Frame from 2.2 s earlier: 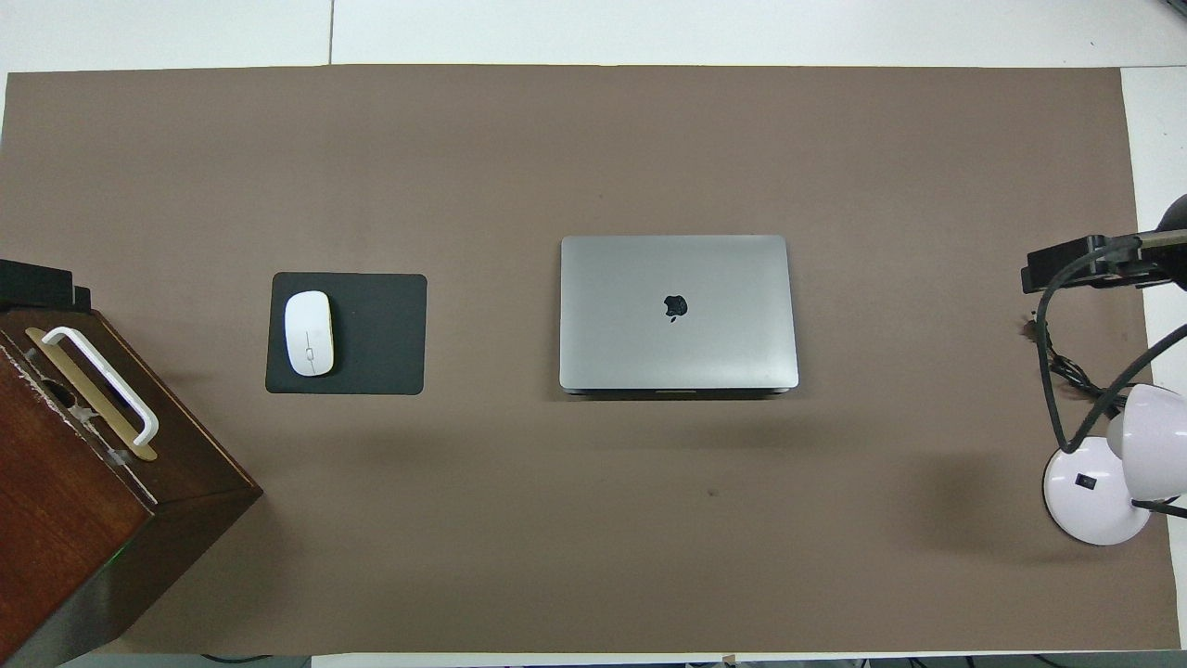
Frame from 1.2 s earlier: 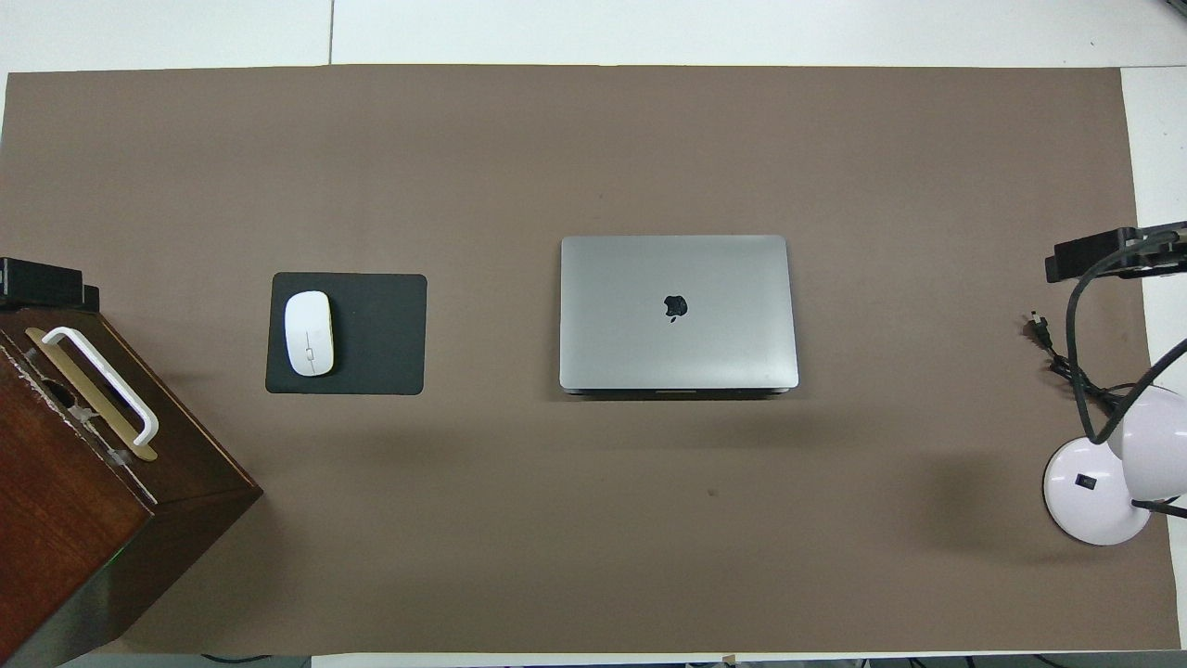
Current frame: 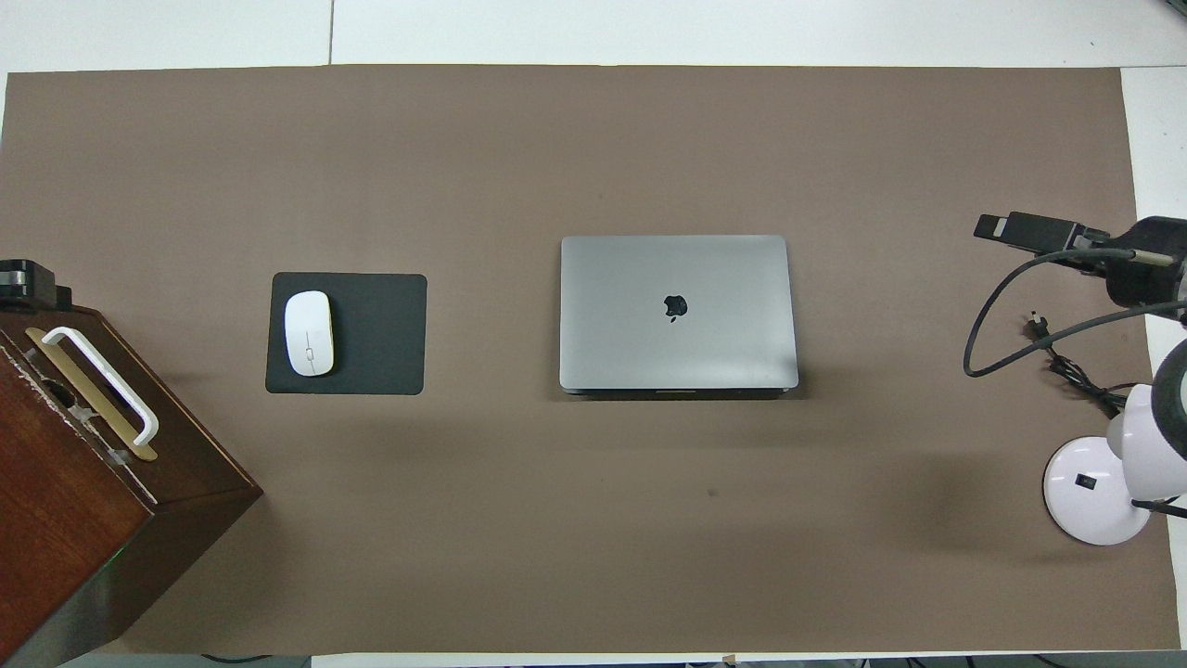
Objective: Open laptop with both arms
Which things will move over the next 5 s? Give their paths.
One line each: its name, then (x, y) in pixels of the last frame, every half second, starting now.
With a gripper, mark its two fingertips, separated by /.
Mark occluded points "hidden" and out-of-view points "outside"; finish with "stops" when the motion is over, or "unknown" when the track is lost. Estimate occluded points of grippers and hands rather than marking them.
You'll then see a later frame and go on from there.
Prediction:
robot's left gripper: (62, 298)/(26, 301) (70, 276)/(69, 276) (241, 291)/(240, 291) (348, 345)/(348, 345) (430, 379)/(430, 378) (512, 398)/(511, 398) (543, 418)/(543, 417) (561, 397)/(561, 396) (567, 389)/(566, 388) stops
robot's right gripper: (1039, 245)/(981, 225) (874, 296)/(840, 261) (755, 358)/(731, 314) (732, 393)/(710, 346) (737, 390)/(718, 341) (743, 391)/(724, 341) (745, 392)/(726, 341) (742, 386)/(723, 336) (744, 384)/(725, 334) (745, 382)/(727, 332) (739, 370)/(721, 320)

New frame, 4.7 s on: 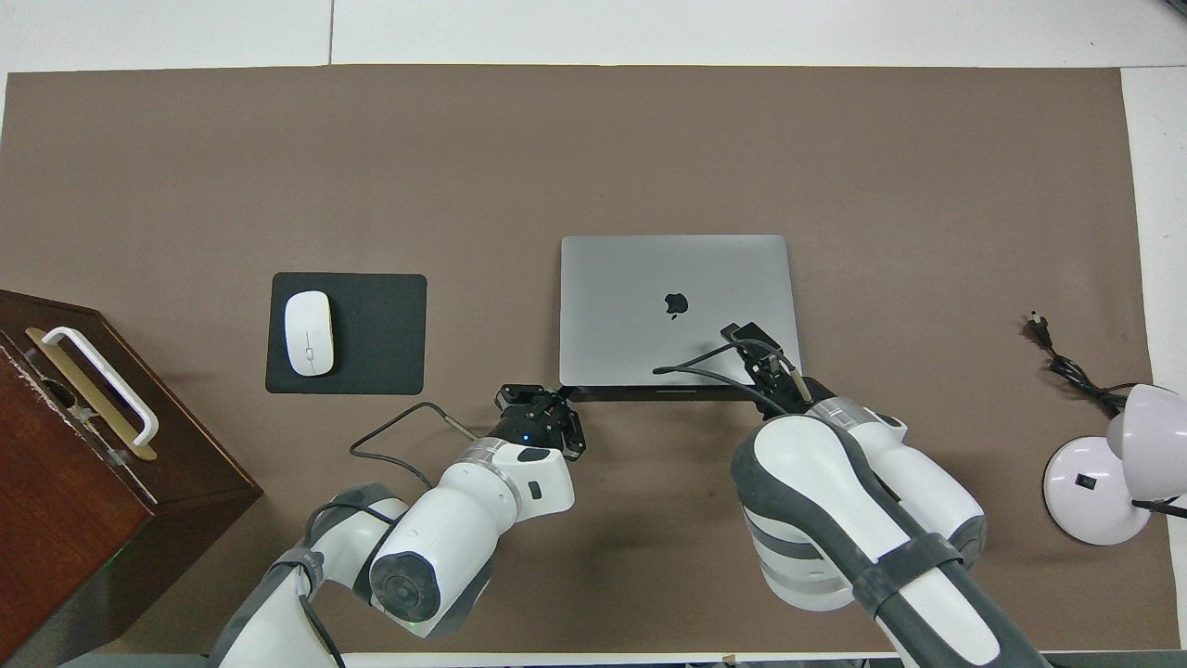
silver laptop: (677, 314) (679, 314) (682, 314) (682, 312) (681, 301) (680, 292) stops
robot's left gripper: (569, 386)/(569, 386) (569, 386)/(569, 385) (569, 386)/(569, 385) (569, 386)/(569, 385) (569, 385)/(569, 385) (569, 385)/(569, 385) (569, 385)/(569, 385) (569, 385)/(569, 385) (569, 385)/(569, 385) (553, 376)/(552, 376) (499, 400)/(499, 400)
robot's right gripper: (744, 380)/(726, 330) (734, 361)/(716, 310) (726, 333)/(707, 282) (731, 268)/(715, 214) (747, 221)/(735, 163) (754, 197)/(743, 138) (754, 191)/(743, 131) (774, 140)/(770, 71) outside outside (1126, 81)/(1040, 78)

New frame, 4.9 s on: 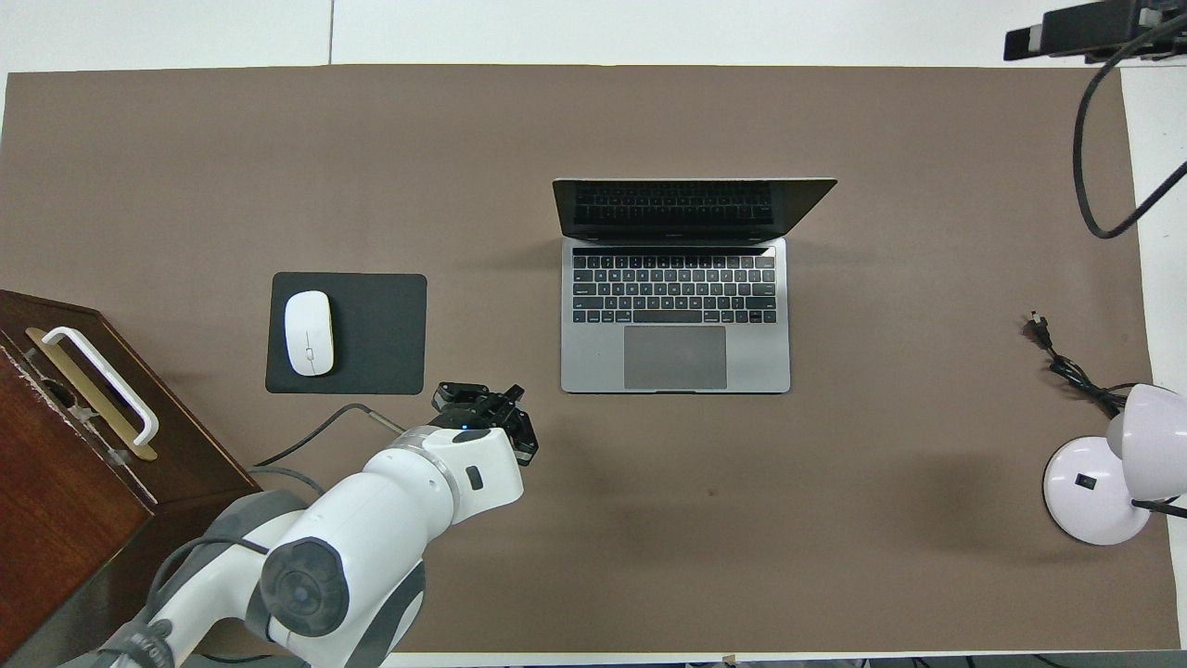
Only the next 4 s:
robot's left gripper: (515, 392)/(514, 392) (383, 406)/(376, 402) (282, 380)/(201, 363) (149, 342)/(54, 342) (78, 288)/outside (86, 266)/outside stops
robot's right gripper: (1097, 53)/(1019, 50) (1178, 240)/(1066, 233) (1167, 289)/(1060, 290) (1164, 280)/(1056, 284) (1169, 261)/(1061, 264) (1169, 256)/(1061, 259) (1164, 300)/(1056, 303) stops

